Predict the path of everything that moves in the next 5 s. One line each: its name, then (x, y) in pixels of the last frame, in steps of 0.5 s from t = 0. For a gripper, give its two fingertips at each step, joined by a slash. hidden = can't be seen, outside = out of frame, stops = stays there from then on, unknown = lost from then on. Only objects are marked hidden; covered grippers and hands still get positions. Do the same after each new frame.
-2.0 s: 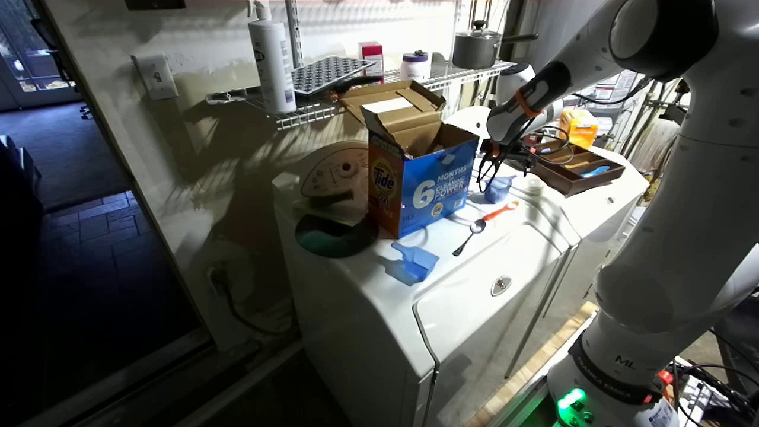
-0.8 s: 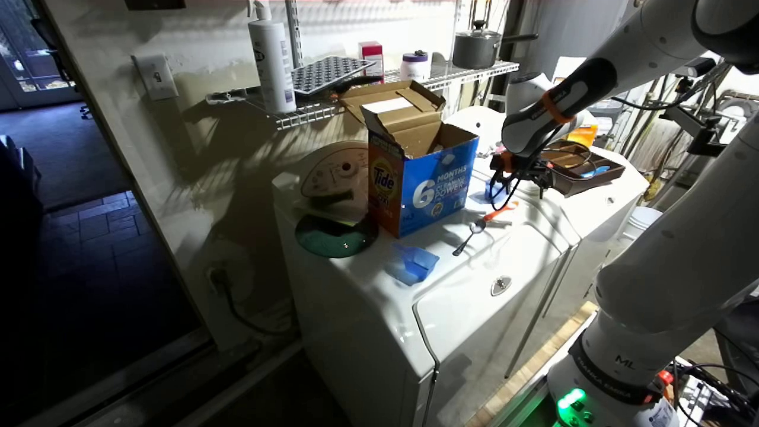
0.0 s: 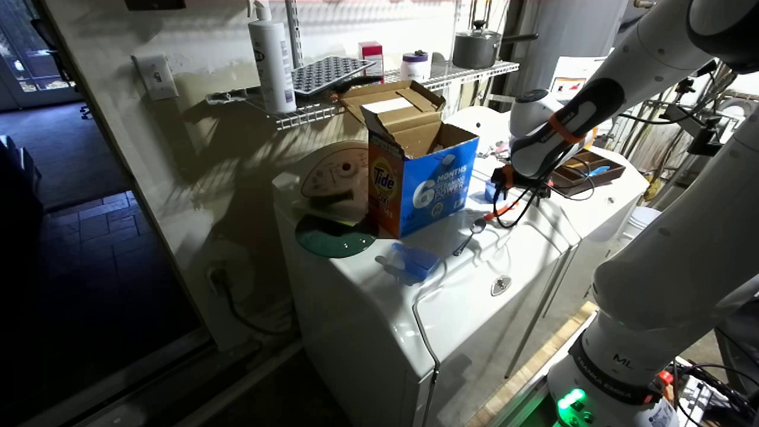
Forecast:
gripper: (536, 204)/(506, 198) (531, 208)/(501, 202) (525, 206)/(497, 201) (518, 206)/(491, 202) (512, 208)/(492, 205) (508, 207)/(494, 205) (508, 207)/(493, 205) (512, 208)/(486, 203) (503, 209)/(490, 206) (500, 208)/(495, 207) (501, 208)/(496, 207)

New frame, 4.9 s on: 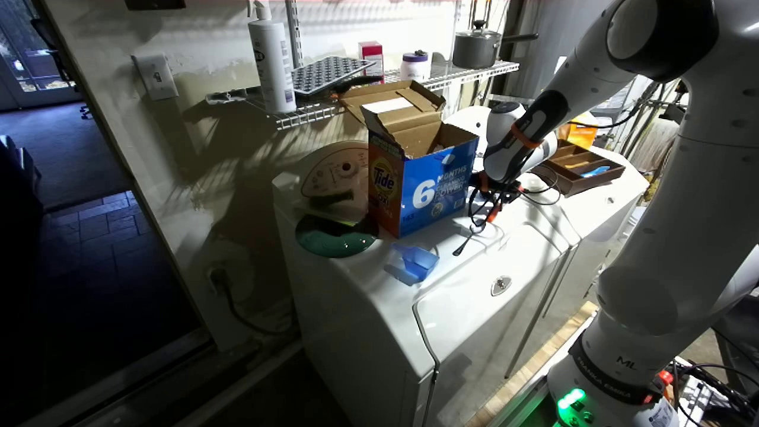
orange plastic spoon: (497, 210) (503, 198) (503, 179) (501, 159) (499, 142) (493, 128) (483, 115) (470, 111) (463, 114) (457, 113) (448, 106)
gripper: (500, 208)/(495, 207) (508, 197)/(503, 196) (509, 177)/(504, 176) (504, 157)/(498, 157) (497, 136)/(492, 137) (494, 121)/(489, 123) (484, 107)/(480, 110) (466, 109)/(462, 112) (462, 111)/(458, 115) (455, 112)/(454, 117) (450, 103)/(450, 109)

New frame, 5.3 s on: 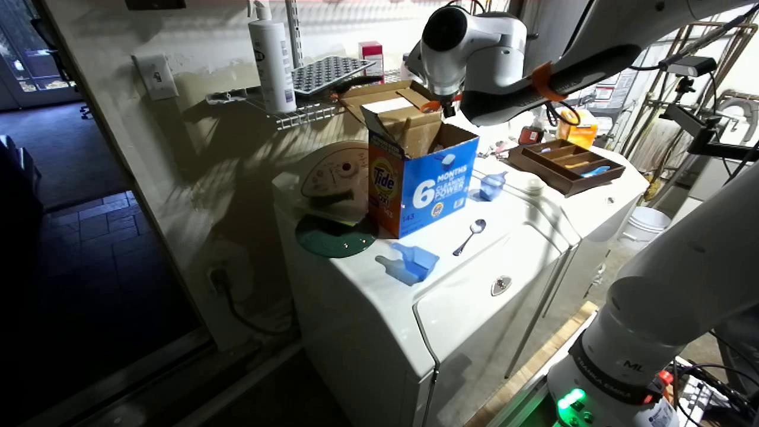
orange plastic spoon: (441, 103) (438, 102) (438, 102) (443, 102) (456, 114) (470, 119) (481, 123) (491, 128) (497, 138) (500, 156) (503, 178)
gripper: (444, 99)/(445, 105) (437, 97)/(440, 103) (437, 97)/(440, 103) (442, 97)/(445, 103) (458, 112)/(459, 118) (467, 118)/(467, 123) (475, 123)/(473, 127) (488, 125)/(484, 130) (494, 137)/(490, 140) (496, 145)/(491, 148) (499, 174)/(493, 176)

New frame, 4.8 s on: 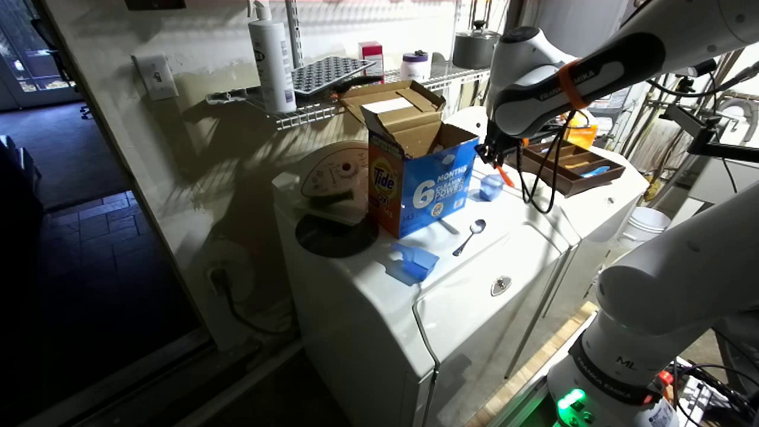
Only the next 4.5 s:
orange plastic spoon: (502, 172) (504, 187) (507, 202) (508, 215) (502, 214) (495, 213) (489, 213) stops
gripper: (498, 164)/(493, 166) (504, 187)/(499, 189) (513, 209)/(507, 210) (510, 215)/(504, 216) (504, 212)/(498, 213) (496, 208)/(491, 208) (489, 208)/(483, 209) (491, 207)/(481, 209) (501, 198)/(476, 201) (512, 172)/(482, 175)

